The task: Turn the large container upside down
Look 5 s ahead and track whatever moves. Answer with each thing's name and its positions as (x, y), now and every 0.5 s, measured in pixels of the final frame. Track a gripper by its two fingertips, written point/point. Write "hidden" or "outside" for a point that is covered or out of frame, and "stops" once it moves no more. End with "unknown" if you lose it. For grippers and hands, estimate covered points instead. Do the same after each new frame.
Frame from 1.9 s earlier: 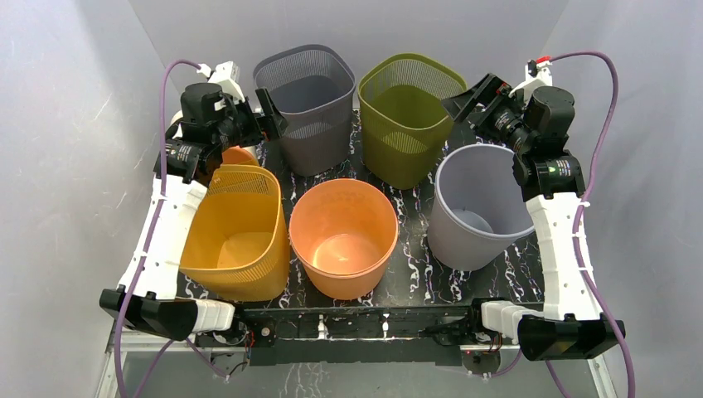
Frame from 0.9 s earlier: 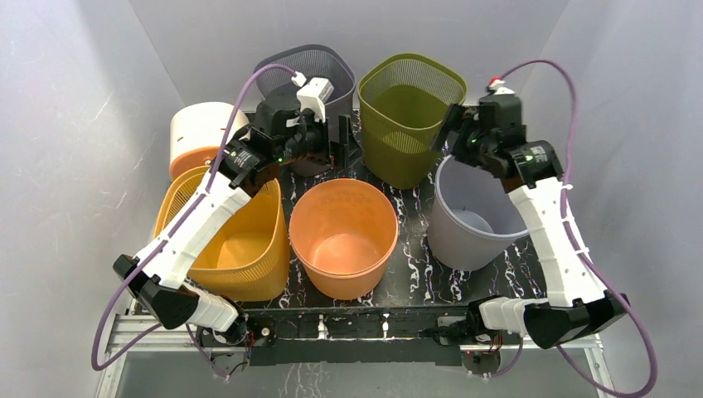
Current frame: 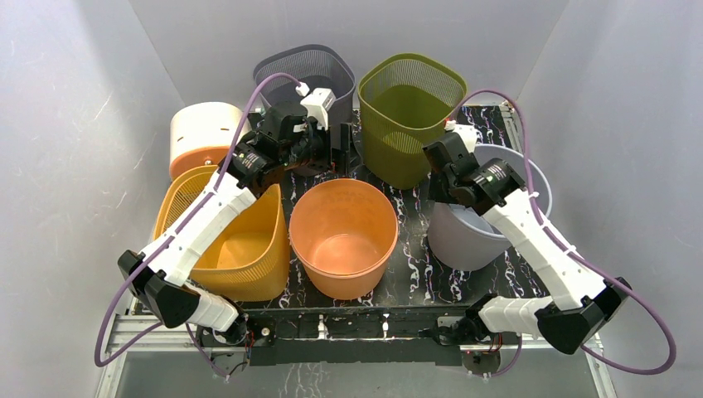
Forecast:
large light grey bucket: (483, 206) (462, 199) (449, 200) (446, 204) (443, 208) (441, 213) (448, 211) (461, 205) (484, 196) (489, 191) (492, 188)
robot's left gripper: (333, 154)/(363, 161) (334, 154)/(364, 160) (333, 155)/(363, 161) (338, 157)/(367, 164) (346, 159)/(375, 165) (364, 162)/(392, 170) (384, 163)/(410, 173) (390, 172)/(416, 183) (392, 180)/(416, 190) (403, 181)/(425, 193) (423, 172)/(444, 187)
robot's right gripper: (436, 192)/(442, 192) (436, 171)/(437, 171) (431, 171)/(432, 171) (443, 176)/(444, 176) (449, 197)/(459, 203) (447, 210)/(478, 226) (457, 210)/(491, 228) (458, 210)/(491, 228) (452, 211)/(484, 229) (460, 190)/(494, 209) (497, 154)/(529, 176)

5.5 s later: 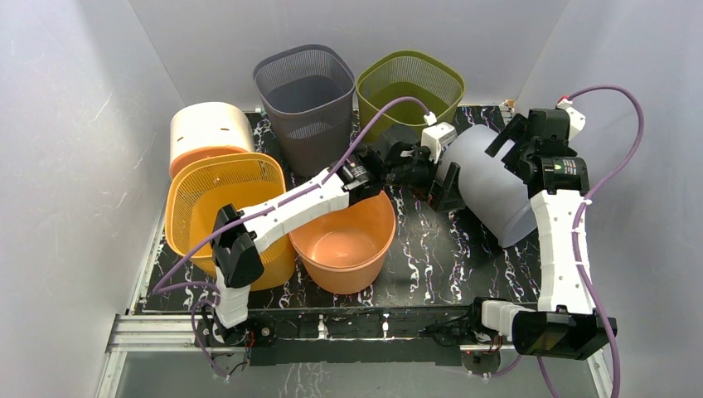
large light grey bucket: (494, 185) (493, 184) (491, 184) (486, 180) (483, 178) (484, 179) (487, 180) (481, 176) (478, 176) stops
robot's left gripper: (443, 186)/(464, 204) (430, 189)/(454, 202) (420, 170)/(445, 179) (419, 123)/(444, 132) (419, 115)/(443, 128) (404, 163)/(429, 177) (370, 168)/(397, 185) (377, 186)/(404, 199) (410, 154)/(438, 166) (417, 142)/(445, 156) (424, 141)/(450, 156)
robot's right gripper: (498, 150)/(529, 171) (534, 157)/(565, 182) (511, 168)/(540, 190) (489, 166)/(514, 187) (482, 171)/(506, 192) (482, 165)/(507, 187) (481, 154)/(506, 176) (483, 168)/(507, 191) (480, 167)/(502, 192) (473, 161)/(488, 190) (471, 168)/(477, 199)

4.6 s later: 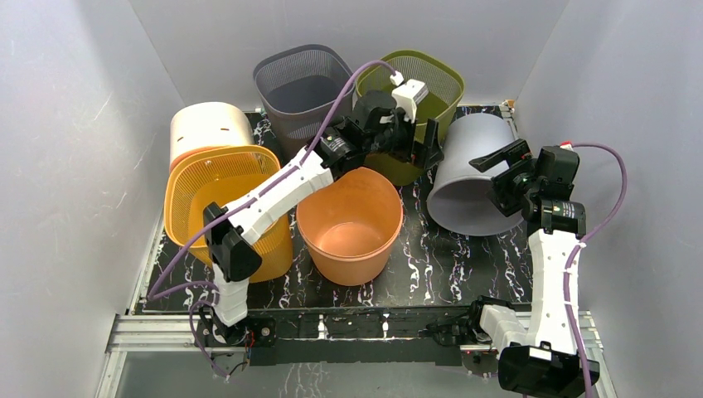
large light grey bucket: (475, 176) (474, 176) (474, 176) (474, 176) (486, 185) (500, 207) (464, 205) (429, 215) (423, 214) (473, 219) (423, 210)
orange bucket: (349, 224) (349, 224) (349, 224) (349, 224) (349, 224) (349, 224) (349, 225) (336, 236) (331, 243) stops
robot's left gripper: (416, 143)/(444, 157) (424, 140)/(450, 155) (416, 158)/(442, 172) (425, 144)/(452, 158) (419, 125)/(444, 137) (413, 147)/(437, 159) (409, 173)/(433, 185) (396, 158)/(424, 172) (396, 140)/(427, 150) (395, 146)/(426, 157) (384, 140)/(414, 148)
robot's right gripper: (473, 161)/(488, 190) (471, 168)/(477, 199) (481, 151)/(480, 181) (484, 164)/(481, 185) (485, 179)/(485, 180) (491, 188)/(492, 189) (467, 190)/(468, 191) (437, 202)/(437, 203) (431, 204)/(431, 205) (465, 195)/(467, 195) (436, 199)/(437, 200)

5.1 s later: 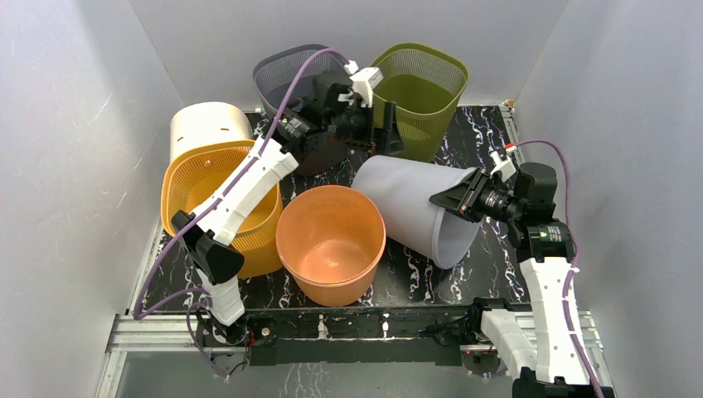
large light grey bucket: (417, 209) (395, 203) (396, 196) (399, 194) (400, 190) (401, 184) (402, 178) (412, 174) (437, 170) (474, 165) (484, 155)
robot's left gripper: (375, 141)/(404, 147) (347, 154)/(373, 156) (342, 160)/(367, 163) (334, 163)/(358, 164) (345, 162)/(364, 161) (355, 154)/(372, 149) (358, 139)/(374, 132) (386, 138)/(396, 136) (424, 169)/(433, 169) (433, 156)/(445, 155) (388, 138)/(410, 144)
robot's right gripper: (432, 197)/(432, 198) (422, 201)/(422, 201) (436, 192)/(446, 197) (441, 189)/(442, 190) (440, 192)/(440, 193) (441, 193)/(441, 193) (442, 195)/(443, 196) (438, 219)/(443, 224) (454, 219)/(475, 240) (490, 188)/(516, 213) (449, 173)/(474, 188)

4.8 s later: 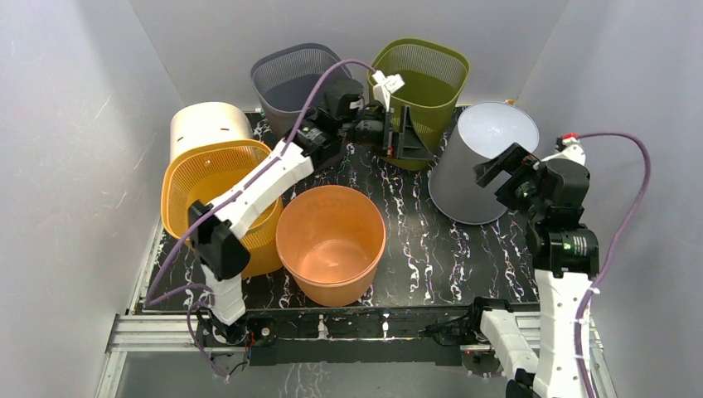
large light grey bucket: (482, 163) (489, 139) (492, 130) stops
orange bucket: (331, 244) (331, 244) (331, 244) (331, 244) (351, 235) (389, 218) (433, 234) (429, 236) (423, 235) (420, 234) (415, 232)
robot's left gripper: (414, 153)/(432, 156) (375, 142)/(399, 149) (359, 154)/(386, 161) (386, 215)/(418, 236) (362, 243)/(392, 260) (387, 246)/(387, 246) (429, 191)/(429, 191) (432, 207)/(432, 207) (393, 203)/(402, 201) (381, 200)/(392, 201) (383, 200)/(386, 200)
robot's right gripper: (476, 166)/(503, 184) (448, 179)/(473, 195) (461, 128)/(485, 145) (447, 142)/(475, 153) (458, 153)/(488, 167) (470, 143)/(503, 159) (509, 121)/(546, 141) (492, 145)/(527, 163) (462, 192)/(492, 210) (469, 212)/(498, 233) (454, 220)/(478, 244)

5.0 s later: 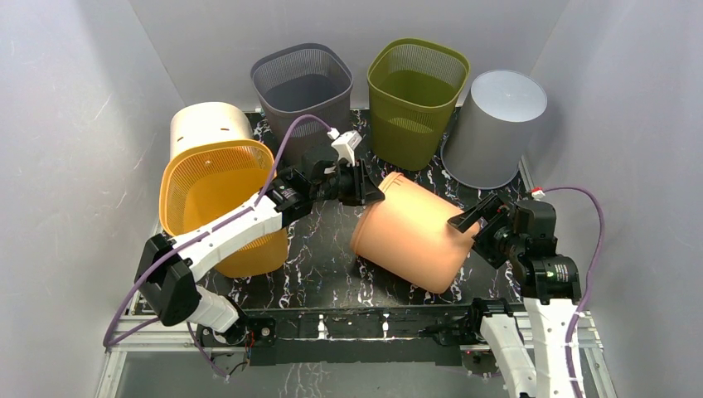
orange bucket: (415, 232) (413, 225) (411, 219) (402, 215) (395, 215) (403, 221) (386, 240) (376, 254) (377, 256) (377, 256) (384, 231)
yellow mesh basket: (223, 209) (223, 209) (223, 209) (223, 209) (220, 210) (212, 211) stops
robot's left gripper: (380, 197)/(384, 197) (382, 180)/(385, 180) (385, 170)/(388, 170) (377, 164)/(380, 164) (375, 161)/(377, 161) (359, 177)/(361, 176) (363, 201)/(363, 201) (360, 188)/(367, 186) (353, 161)/(373, 161) (326, 197)/(347, 204) (322, 234)/(340, 241)
robot's right gripper: (450, 220)/(470, 242) (449, 202)/(470, 223) (448, 194)/(469, 215) (435, 193)/(456, 213) (424, 199)/(442, 223) (421, 142)/(437, 161) (419, 139)/(436, 154) (424, 161)/(452, 171) (413, 196)/(438, 201) (406, 227)/(427, 233) (417, 188)/(444, 197)

